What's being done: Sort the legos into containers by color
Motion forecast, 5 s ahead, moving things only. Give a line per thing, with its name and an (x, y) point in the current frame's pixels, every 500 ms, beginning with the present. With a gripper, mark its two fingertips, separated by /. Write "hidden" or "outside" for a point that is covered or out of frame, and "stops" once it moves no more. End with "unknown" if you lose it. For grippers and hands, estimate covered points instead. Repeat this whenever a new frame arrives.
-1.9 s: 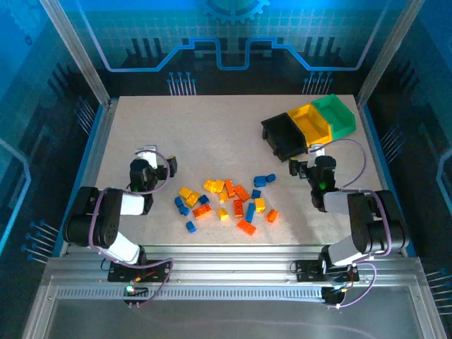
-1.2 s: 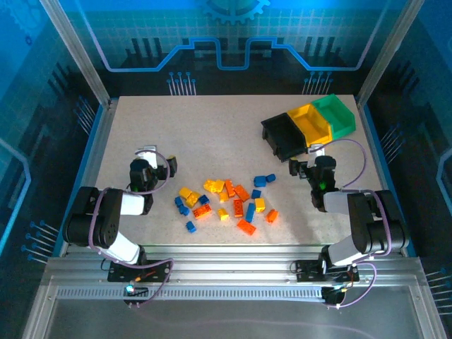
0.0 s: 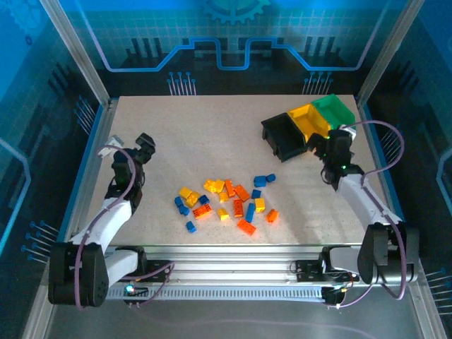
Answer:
black bin: (284, 136) (284, 136) (284, 136) (281, 136) (267, 137) (250, 137) (234, 137) (220, 143) (207, 150) (204, 152) (203, 153)
yellow bin: (309, 126) (309, 126) (309, 126) (306, 128) (293, 130) (279, 133) (264, 136) (251, 142) (239, 149) (235, 151) (235, 151)
green bin: (334, 117) (334, 117) (334, 117) (332, 118) (321, 123) (308, 128) (295, 134) (283, 141) (271, 149) (267, 150) (267, 150)
robot's left gripper: (125, 153)/(142, 136) (141, 153)/(153, 136) (163, 162)/(176, 146) (166, 170)/(180, 153) (167, 171)/(181, 154) (168, 171)/(182, 155) (169, 172)/(182, 155) (167, 172)/(181, 155) (167, 175)/(181, 158) stops
robot's right gripper: (317, 139)/(339, 152) (296, 124)/(316, 131) (294, 126)/(307, 129) (292, 126)/(300, 128) (284, 130)/(298, 134) (285, 132)/(293, 134) (257, 134)/(259, 134) (228, 143)/(231, 143) (221, 149)/(225, 150) (217, 151)/(222, 151) (208, 152)/(224, 151)

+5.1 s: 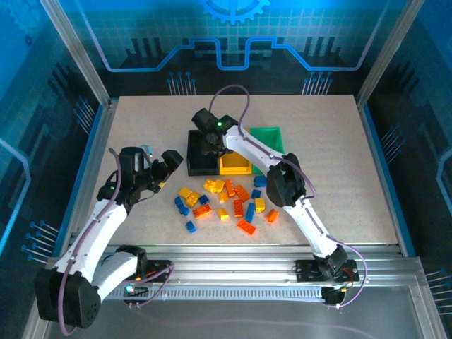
small orange brick: (272, 216) (272, 216) (272, 216) (274, 217) (276, 217) hidden hidden hidden hidden (266, 142) (266, 142)
robot's left gripper: (167, 176)/(181, 159) (168, 176)/(182, 159) (171, 181)/(184, 164) (172, 181)/(185, 164) (172, 182)/(185, 165) (173, 183)/(185, 166) (167, 186)/(180, 169) (166, 185)/(180, 168) (178, 189)/(193, 179) (179, 216)/(196, 212) (184, 226)/(198, 223)
robot's right gripper: (208, 149)/(224, 149) (236, 161)/(255, 161) (270, 206)/(286, 211) (267, 215)/(282, 220) (272, 219)/(280, 222) (269, 187)/(276, 188) (260, 144)/(269, 145) (257, 141)/(273, 144) (260, 186)/(277, 186) (263, 193)/(280, 193) (264, 192)/(280, 192)

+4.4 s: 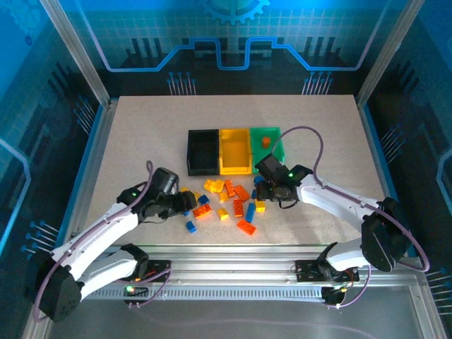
small blue brick: (191, 227) (191, 227) (191, 228) (196, 218) hidden (230, 157) (229, 154) stops
robot's left gripper: (177, 209)/(193, 203) (182, 226)/(197, 223) (187, 227)/(196, 226) (193, 216)/(198, 215) (237, 150)/(242, 149) (230, 151)/(247, 150) (214, 160)/(239, 157) (195, 185)/(219, 181) (193, 187)/(216, 182) (190, 190)/(213, 185) (170, 198)/(193, 190)
robot's right gripper: (263, 193)/(279, 193) (263, 192)/(280, 192) (266, 194)/(283, 194) (268, 193)/(285, 193) (271, 194)/(288, 195) (271, 198)/(287, 200) (258, 202)/(273, 203) (251, 200)/(267, 200) (251, 200)/(265, 200) (265, 204)/(275, 205) (247, 184)/(253, 184)

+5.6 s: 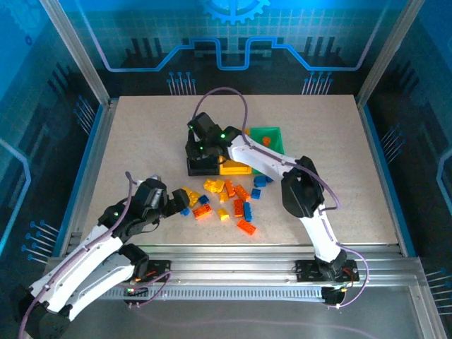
long orange brick: (246, 227) (246, 227) (246, 227) (246, 228) (245, 230) hidden hidden hidden hidden hidden (267, 156)
robot's left gripper: (161, 208)/(184, 198) (162, 208)/(185, 198) (165, 205)/(187, 195) (168, 204)/(189, 194) (167, 205)/(189, 195) (168, 206)/(189, 195) (170, 206)/(192, 195) stops
robot's right gripper: (191, 152)/(197, 150) (192, 147)/(207, 144) (233, 205)/(250, 199) (242, 229)/(257, 220) (240, 233)/(253, 223) (241, 232)/(246, 228) (250, 188)/(256, 186) (264, 145)/(271, 146) (256, 153)/(272, 154) (242, 204)/(257, 201) (245, 208)/(255, 207)

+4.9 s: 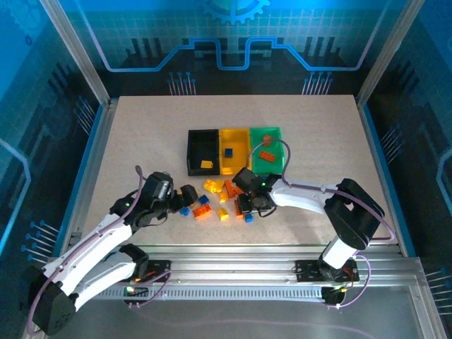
long blue brick: (248, 213) (254, 212) (261, 210) (265, 210) (267, 211) (271, 210) (273, 210) hidden hidden hidden (239, 151)
long orange brick: (239, 209) (246, 209) (253, 208) (256, 210) (257, 211) (256, 210) (249, 206) stops
robot's right gripper: (243, 207)/(254, 206) (248, 209)/(257, 208) (257, 207)/(262, 207) (259, 208)/(271, 207) (265, 206)/(274, 206) (267, 207)/(278, 207) (269, 210)/(278, 209) (244, 166)/(251, 165) (230, 142)/(238, 141) (230, 155)/(254, 152) (237, 206)/(259, 197)

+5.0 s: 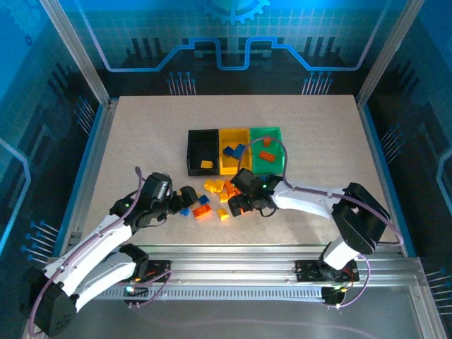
long orange brick: (246, 205) (246, 205) (245, 206) hidden (266, 146) stops
robot's left gripper: (173, 207)/(193, 196) (172, 208)/(193, 197) (172, 208)/(193, 197) (173, 208)/(194, 197) (174, 208)/(196, 200) (189, 215)/(210, 215) (171, 209)/(189, 205) (178, 207)/(189, 205) (180, 203)/(187, 202) (222, 148)/(230, 147) (227, 141)/(244, 141)
robot's right gripper: (237, 206)/(259, 197) (236, 209)/(255, 201) (243, 202)/(258, 196) (264, 147)/(280, 148) (255, 137)/(278, 140) (257, 156)/(280, 158) (257, 158)/(279, 160) (257, 156)/(280, 158) (261, 156)/(284, 160) (267, 169)/(289, 172) (266, 172)/(289, 175)

